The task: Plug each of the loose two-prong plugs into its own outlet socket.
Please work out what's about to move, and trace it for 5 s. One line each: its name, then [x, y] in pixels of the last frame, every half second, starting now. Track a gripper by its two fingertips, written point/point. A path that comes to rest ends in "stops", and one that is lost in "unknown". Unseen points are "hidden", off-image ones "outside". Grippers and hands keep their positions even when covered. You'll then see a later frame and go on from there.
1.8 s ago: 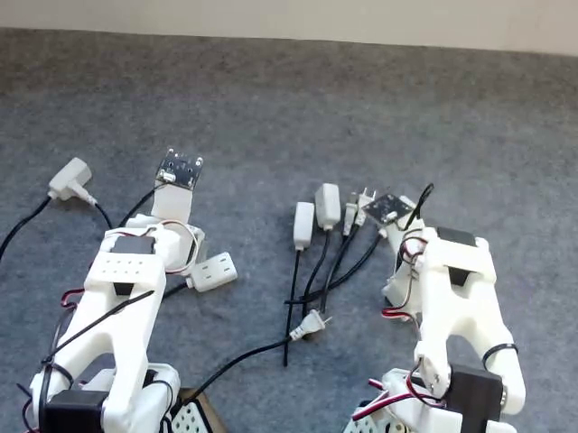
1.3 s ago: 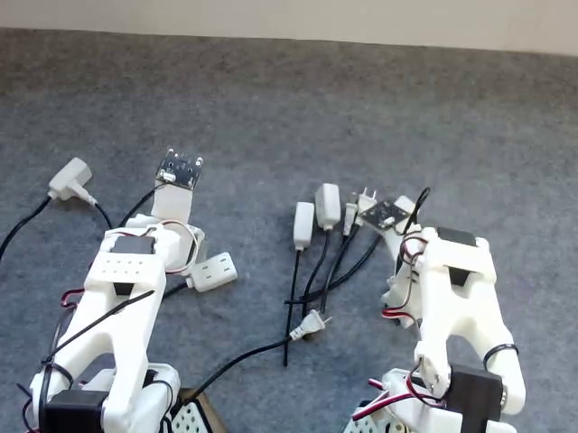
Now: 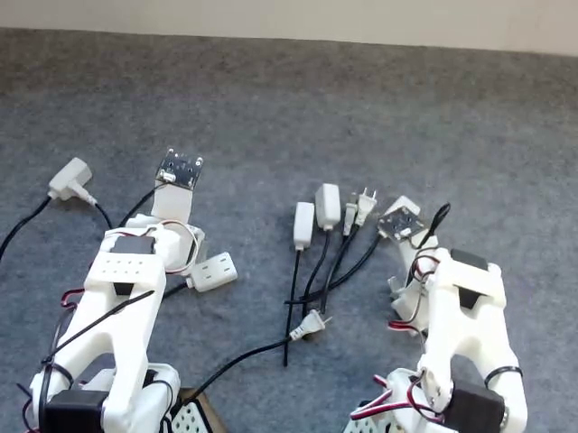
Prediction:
white two-prong plug with black cord: hidden hidden hidden hidden hidden [257, 263] [260, 244] [238, 251] [219, 258] [212, 260] [210, 262]
left gripper: [170, 263]/[204, 256] [162, 250]/[194, 246] [162, 243]/[197, 241] [175, 246]/[220, 244] [187, 248]/[243, 246] [173, 240]/[230, 237] [119, 214]/[163, 211] outside outside outside outside
right gripper: [403, 309]/[415, 300] [375, 275]/[389, 267] [344, 258]/[359, 250] [311, 266]/[325, 256] [278, 274]/[290, 263] [259, 272]/[270, 260] [259, 253]/[271, 243] [235, 258]/[249, 248] [213, 264]/[229, 255] [205, 266]/[220, 257] [203, 268]/[218, 258]

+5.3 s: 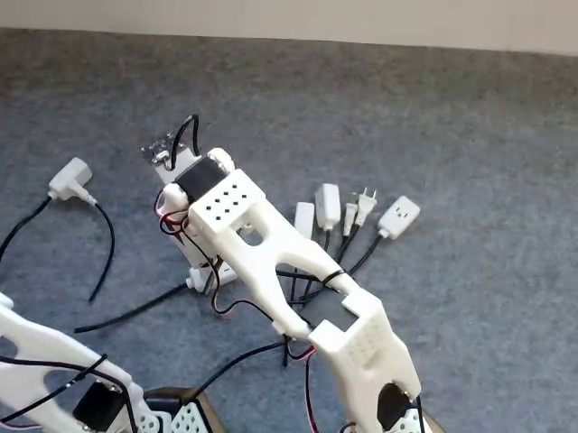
white outlet socket with black cord: [212, 272] [212, 272] [212, 272] [212, 273] [211, 273] [210, 273] [206, 276] [205, 273] [209, 253] [223, 229] [226, 226]
white two-prong plug with black cord: [215, 259] [220, 254] [215, 257] [212, 260] [212, 260] [213, 260] [199, 277] [200, 274] [213, 256] [235, 242] [238, 242]
left gripper: outside outside outside outside outside outside outside outside outside [25, 170]/[69, 179] [131, 200]/[166, 223]
right gripper: [208, 265]/[222, 255] [212, 261]/[227, 251] [208, 264]/[222, 254] [205, 267]/[219, 257] [205, 266]/[220, 257] [206, 266]/[220, 256] [192, 285]/[205, 274] [193, 281]/[208, 271] [205, 264]/[219, 254] [265, 239]/[299, 221] [355, 220]/[381, 211]

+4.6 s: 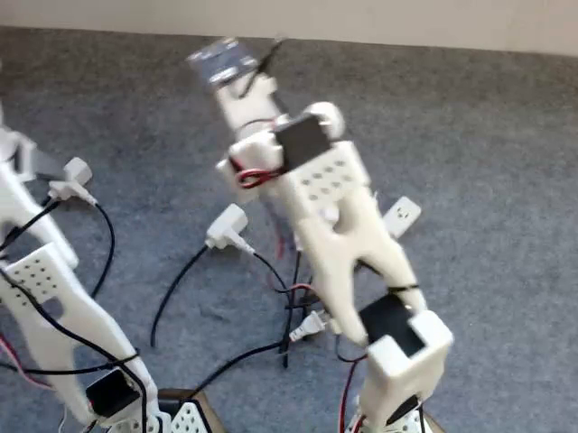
white outlet socket with black cord: [226, 226] [226, 226] [226, 226] [221, 223] hidden [111, 175] stops
white two-prong plug with black cord: [238, 242] [238, 242] [238, 242] [236, 236] [135, 180] [127, 179] [131, 182] stops
white outlet socket with black cord: [303, 226] [303, 226] [303, 226] [303, 226] [303, 226] [303, 226] [303, 226] [303, 226] [302, 225] [293, 219] [284, 212]
left gripper: [25, 170]/[69, 179] [157, 207]/[190, 234] [207, 207]/[239, 230] [213, 213]/[237, 226] [108, 167]/[129, 174] [97, 165]/[133, 169] [118, 143]/[176, 149] [211, 179]/[255, 195] [298, 220]/[323, 245] [286, 218]/[316, 237] [275, 216]/[309, 229]
right gripper: [278, 236]/[316, 216] [375, 216]/[397, 210] [382, 268]/[402, 265] [377, 282]/[398, 280] [377, 282]/[397, 280] [376, 285]/[397, 282] [388, 282]/[409, 281] [396, 273]/[416, 273] [400, 265]/[420, 266] [397, 266]/[418, 266] [394, 266]/[416, 266]

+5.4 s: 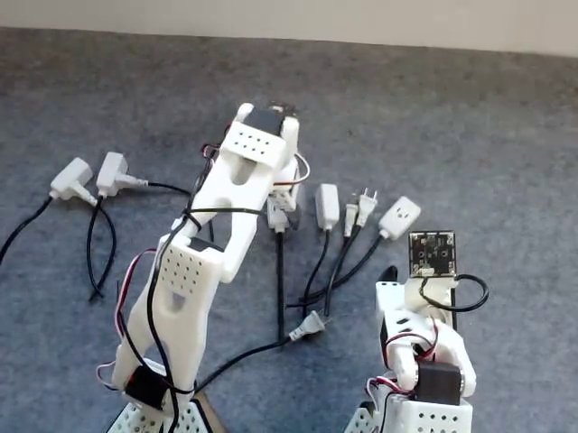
white outlet socket with black cord: [279, 209] [279, 204] [279, 199] [260, 192] [235, 184] [225, 208] [222, 254] [220, 300] [218, 305] stops
left gripper: [269, 216]/[295, 228] [269, 212]/[300, 227] [269, 207]/[305, 227] [254, 196]/[286, 214] [236, 185]/[260, 199] [220, 210]/[241, 225] [206, 259]/[225, 277] [192, 309]/[210, 330] [164, 309]/[182, 329] [121, 308]/[139, 328] [120, 308]/[139, 328]
right gripper: [393, 266]/[415, 266] [392, 266]/[414, 266] [392, 266]/[414, 266] [392, 267]/[413, 267] [391, 268]/[413, 268] [394, 267]/[415, 266] [398, 265]/[420, 264] [403, 263]/[424, 262] [316, 316]/[327, 296] [312, 336]/[314, 314] [309, 347]/[306, 325]

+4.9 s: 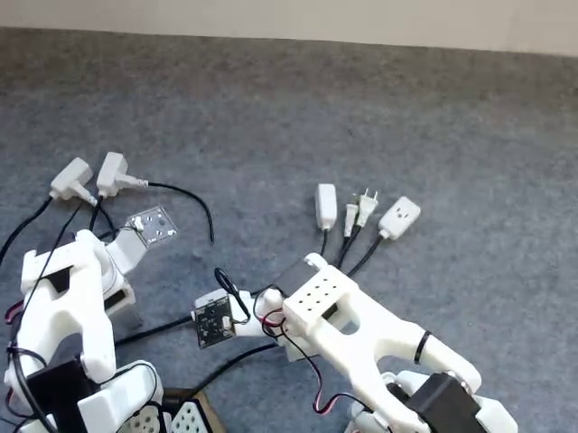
white two-prong plug with black cord: [308, 334] [305, 343] [309, 341] [312, 333] [312, 335] [316, 339] [318, 337] [319, 335] [319, 336] [317, 340] [315, 345]
right gripper: [309, 345]/[307, 323] [308, 354]/[303, 334] [311, 351]/[305, 332] [313, 344]/[308, 324] [314, 346]/[310, 326] [314, 348]/[312, 327] [316, 343]/[315, 323] [317, 338]/[318, 318] [315, 342]/[316, 323] [313, 350]/[313, 331] [312, 355]/[312, 337]

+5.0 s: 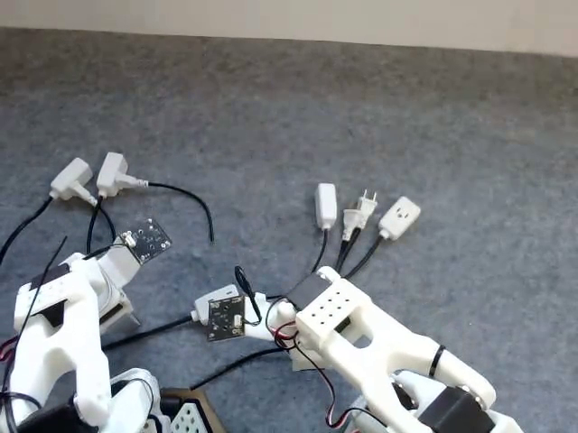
white two-prong plug with black cord: [315, 345] [316, 348] [316, 350] hidden [291, 209] [262, 185] [246, 223] [240, 239] [245, 247] [254, 246] hidden
left gripper: [117, 307]/[139, 326] [117, 307]/[139, 326] [115, 306]/[138, 326] [103, 270]/[135, 289] [79, 185]/[133, 196] [135, 200]/[202, 219] [174, 217]/[245, 260] [183, 214]/[247, 261] [189, 214]/[253, 260] [179, 216]/[246, 258] [149, 227]/[221, 253]
right gripper: [312, 355]/[312, 337] [315, 358]/[313, 340] [303, 325]/[305, 309] [285, 257]/[296, 243] [284, 211]/[302, 204] [251, 168]/[268, 165] [232, 208]/[248, 202] [235, 234]/[248, 225] [247, 253]/[258, 242] [261, 259]/[274, 247] [284, 262]/[298, 252]

